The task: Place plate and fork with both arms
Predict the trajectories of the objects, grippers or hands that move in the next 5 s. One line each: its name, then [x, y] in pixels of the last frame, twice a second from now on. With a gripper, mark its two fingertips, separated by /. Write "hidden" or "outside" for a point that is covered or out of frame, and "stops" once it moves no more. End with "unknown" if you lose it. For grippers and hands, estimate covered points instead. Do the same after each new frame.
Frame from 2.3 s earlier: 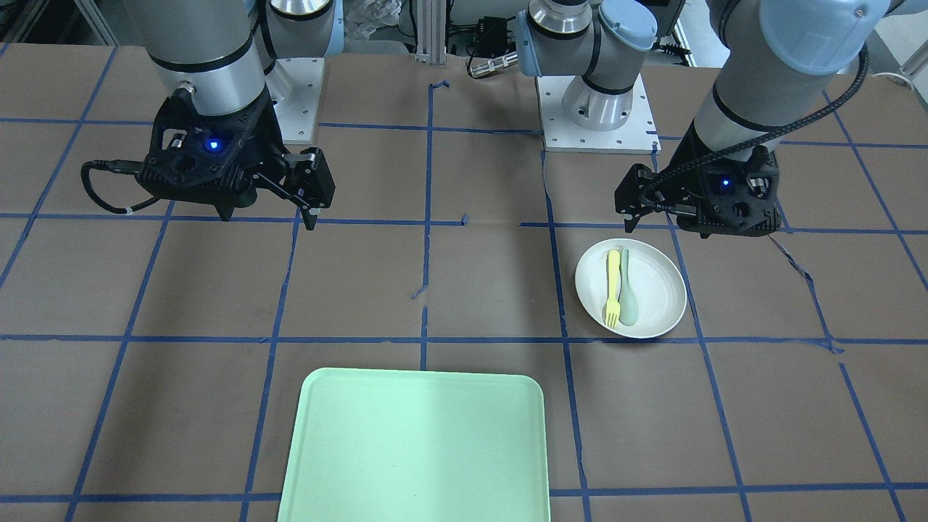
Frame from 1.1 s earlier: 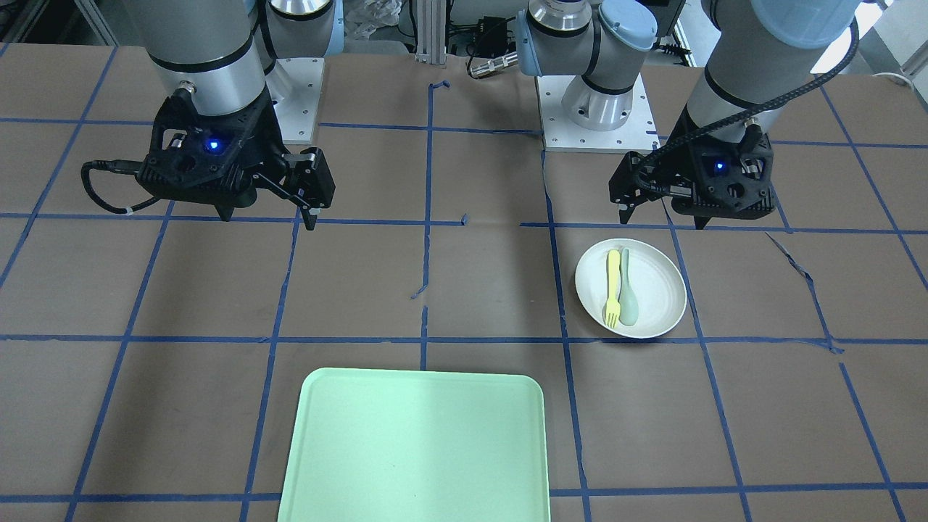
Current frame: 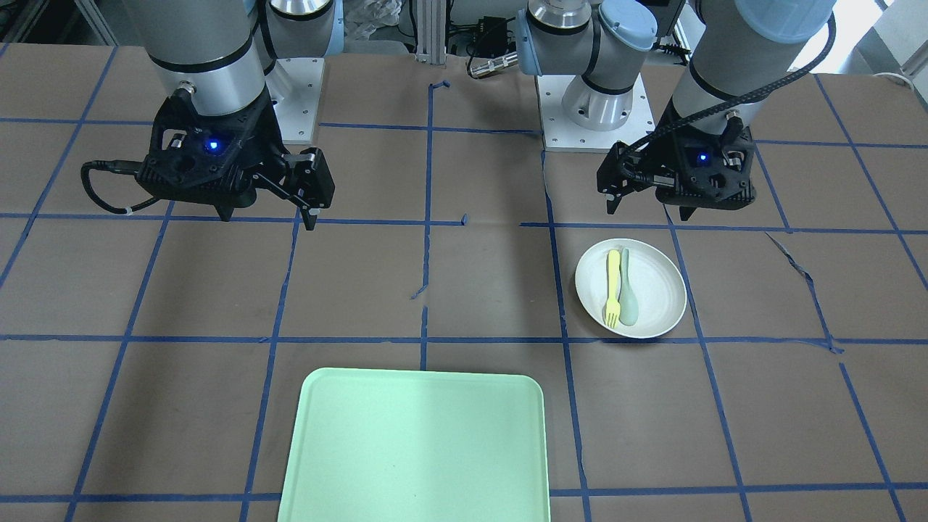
robot's left gripper: [677, 216]/[611, 211] [677, 217]/[611, 211] [685, 225]/[620, 221] [740, 227]/[677, 230] [751, 233]/[696, 235] [730, 250]/[682, 249] [710, 271]/[666, 266] [693, 280]/[654, 274] [679, 282]/[658, 278] [676, 284]/[670, 284] [686, 288]/[681, 288]

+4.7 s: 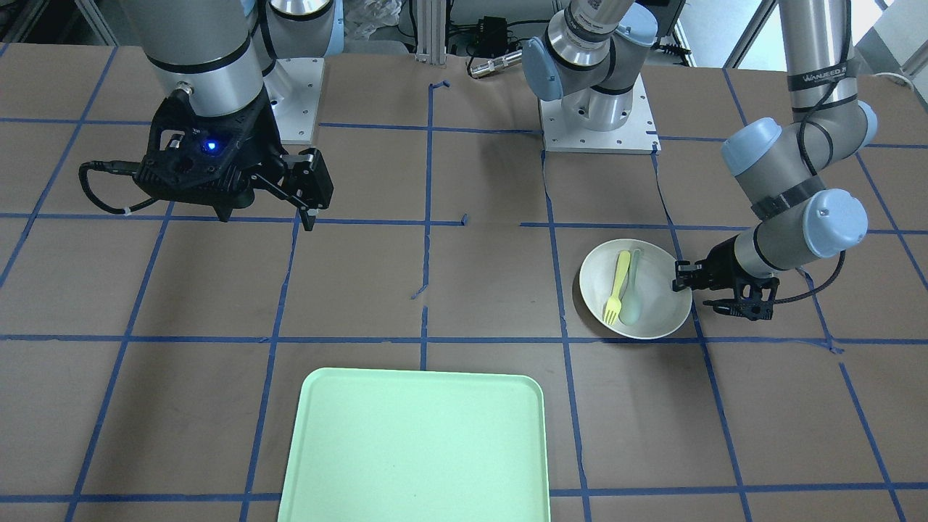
white round plate: [635, 289] [648, 296] [658, 311] [650, 347] [579, 401] [514, 447] [475, 451] [436, 455] [430, 455] stops
yellow plastic fork: [618, 287] [629, 296] [636, 311] [625, 345] [554, 397] [488, 441] [452, 446] [415, 450] [409, 450] stops
pale green spoon: [632, 289] [645, 297] [654, 312] [644, 347] [573, 398] [507, 443] [470, 447] [433, 450] [427, 450] stops
robot's left gripper: [680, 287]/[674, 286] [696, 289]/[693, 289] [708, 298]/[705, 298] [715, 338]/[713, 338] [673, 401]/[670, 400] [575, 444]/[572, 444] [511, 460]/[508, 460] [494, 450]/[492, 450] [492, 446]/[489, 446] [514, 442]/[480, 439] [605, 421]/[546, 419]

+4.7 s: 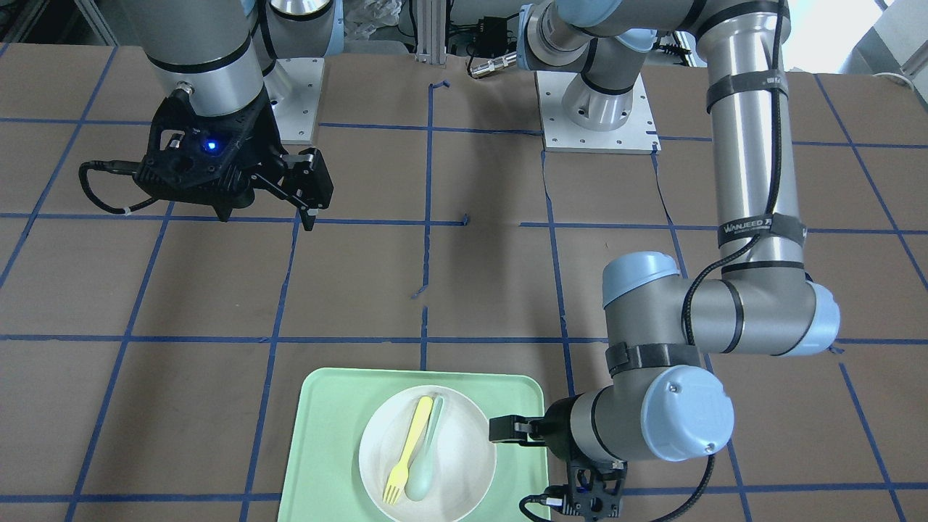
robot's left gripper: [546, 439]/[497, 435] [657, 394]/[595, 395] [719, 298]/[647, 300] [722, 241]/[652, 245] [710, 237]/[641, 241] [705, 238]/[637, 241] [707, 238]/[639, 242] [697, 236]/[632, 239] [694, 236]/[629, 239] [696, 245]/[631, 249] [700, 250]/[635, 254]
robot's right gripper: [308, 224]/[231, 217] [309, 227]/[231, 220] [310, 262]/[232, 254] [308, 315]/[229, 305] [330, 392]/[256, 380] [363, 435]/[302, 418] [399, 444]/[348, 427] [417, 449]/[382, 438] [421, 449]/[390, 440] [422, 443]/[394, 434] [419, 437]/[394, 430]

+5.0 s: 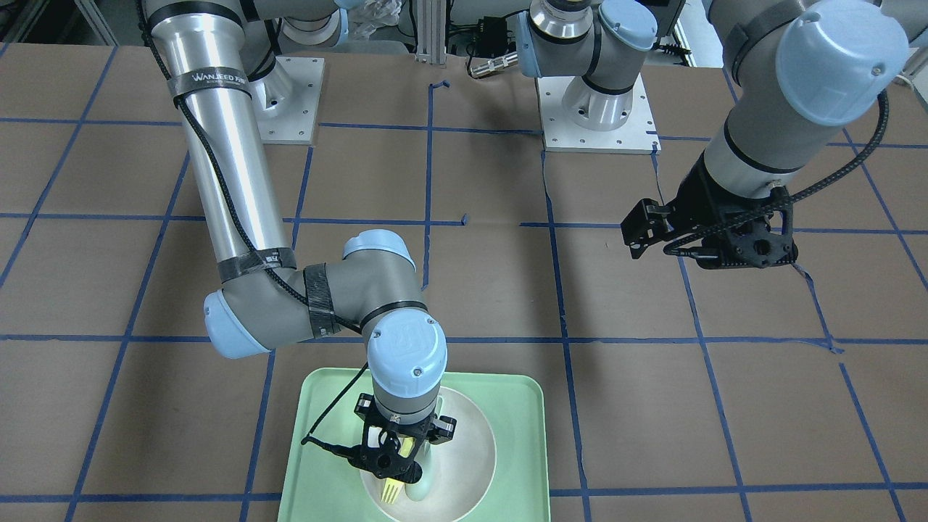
yellow plastic fork: [407, 449] [407, 449] [406, 450] [404, 450] [401, 451] [372, 450] [332, 448] stops
robot's right gripper: [419, 437]/[394, 430] [420, 437]/[397, 430] [420, 436]/[401, 431] [416, 435]/[405, 432] [414, 432]/[402, 429] [361, 440]/[348, 440] [342, 428]/[330, 428] [352, 430]/[337, 431] [362, 425]/[308, 428] [323, 383]/[255, 384] [255, 288]/[175, 287]

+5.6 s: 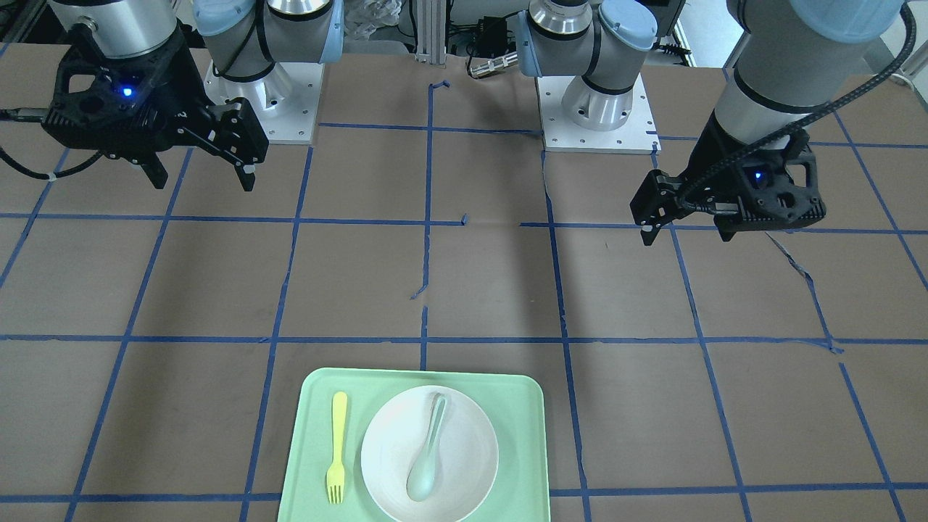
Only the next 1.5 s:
robot's left gripper: [717, 236]/[647, 241] [712, 231]/[641, 233] [702, 227]/[633, 229] [703, 222]/[633, 225]

